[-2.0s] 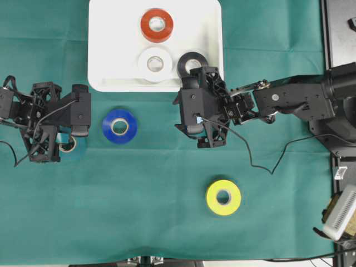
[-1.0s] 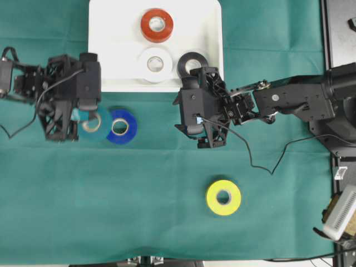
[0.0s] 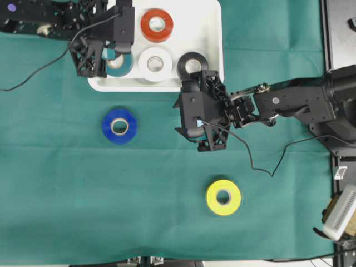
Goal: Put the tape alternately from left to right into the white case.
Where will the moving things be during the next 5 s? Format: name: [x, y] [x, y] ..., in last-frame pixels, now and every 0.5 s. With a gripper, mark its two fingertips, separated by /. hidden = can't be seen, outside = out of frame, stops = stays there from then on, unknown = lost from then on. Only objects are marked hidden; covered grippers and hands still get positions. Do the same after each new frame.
robot's left gripper: [121, 48]/[121, 50] [122, 45]/[121, 51] [121, 38]/[120, 57] [124, 46]/[122, 66] [120, 68]/[117, 88] [114, 100]/[111, 120] [111, 113]/[108, 133] [112, 113]/[109, 133] stops
robot's right gripper: [176, 131]/[176, 104] [177, 131]/[177, 104] [177, 131]/[177, 104] [177, 132]/[176, 105] [177, 132]/[177, 105] [177, 132]/[177, 105] [178, 132]/[177, 105] [180, 143]/[178, 116] [200, 169]/[194, 141] [221, 193]/[212, 167] [227, 200]/[216, 174]

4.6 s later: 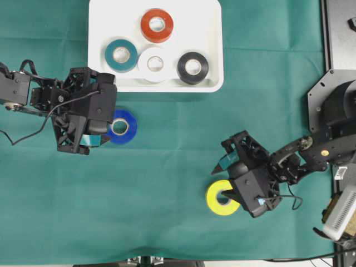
yellow tape roll: [224, 197] [224, 197] [224, 197] [224, 197] [222, 196] [221, 196] [212, 179] [201, 158] [191, 125] [186, 78] [192, 39]
robot's right gripper: [224, 196]/[214, 170] [227, 202]/[215, 176] [225, 203]/[214, 178] [221, 199]/[210, 174] [218, 195]/[211, 179] [217, 191]/[213, 182] [219, 192]/[214, 182] [206, 172]/[203, 161] [188, 114]/[188, 103] [185, 70]/[187, 59] [194, 27]/[198, 17]

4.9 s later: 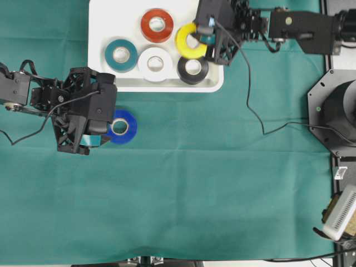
yellow tape roll: [192, 41] [193, 31] [193, 27] stops
robot's left gripper: [115, 113]/[111, 133] [114, 113]/[111, 133] [115, 113]/[111, 133] [114, 113]/[111, 133] [115, 113]/[111, 133] [115, 113]/[112, 133] [115, 113]/[112, 133] [118, 134]/[113, 153] [121, 136]/[116, 155] [121, 133]/[116, 151] [121, 133]/[116, 150]
robot's right gripper: [193, 32]/[196, 22] [196, 18]/[200, 9] [197, 18]/[201, 9] [193, 26]/[204, 1] [193, 48]/[201, 21] [197, 93]/[198, 63] [199, 113]/[197, 83] [199, 113]/[197, 83] [199, 113]/[197, 83] [197, 115]/[196, 85] [197, 115]/[195, 86]

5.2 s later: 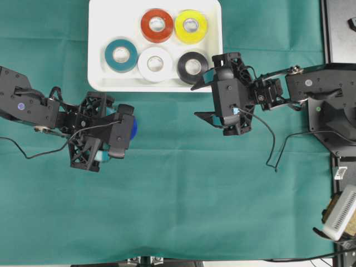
blue tape roll: [120, 126] [119, 126] [119, 126] [117, 118] [121, 87] [119, 48] [117, 23] [121, 22] stops
robot's left gripper: [120, 136]/[118, 146] [120, 138]/[119, 141] [121, 137]/[120, 139] [116, 133]/[116, 136] [124, 97]/[124, 100] [120, 54]/[120, 56] [121, 34]/[121, 36] [124, 31]/[124, 34] [123, 24]/[125, 40] [123, 24]/[125, 44] [128, 39]/[127, 60]

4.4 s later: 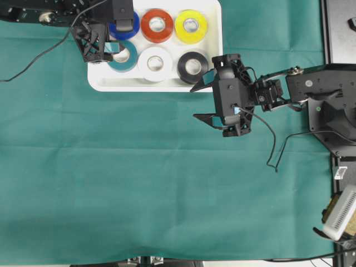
robot's left gripper: [123, 23]/[125, 44] [128, 34]/[128, 55] [127, 69]/[124, 90] [124, 88]/[119, 109] [122, 91]/[117, 111] [115, 89]/[110, 110] [110, 88]/[105, 109] [99, 86]/[94, 108] [87, 84]/[83, 106] [67, 80]/[65, 103] [49, 78]/[47, 102]
robot's right gripper: [196, 118]/[194, 88] [196, 118]/[194, 88] [196, 118]/[194, 88] [197, 121]/[194, 91] [196, 122]/[193, 92] [196, 122]/[194, 92] [204, 121]/[201, 91] [210, 121]/[208, 91] [220, 120]/[217, 90] [234, 119]/[231, 89] [253, 118]/[250, 86]

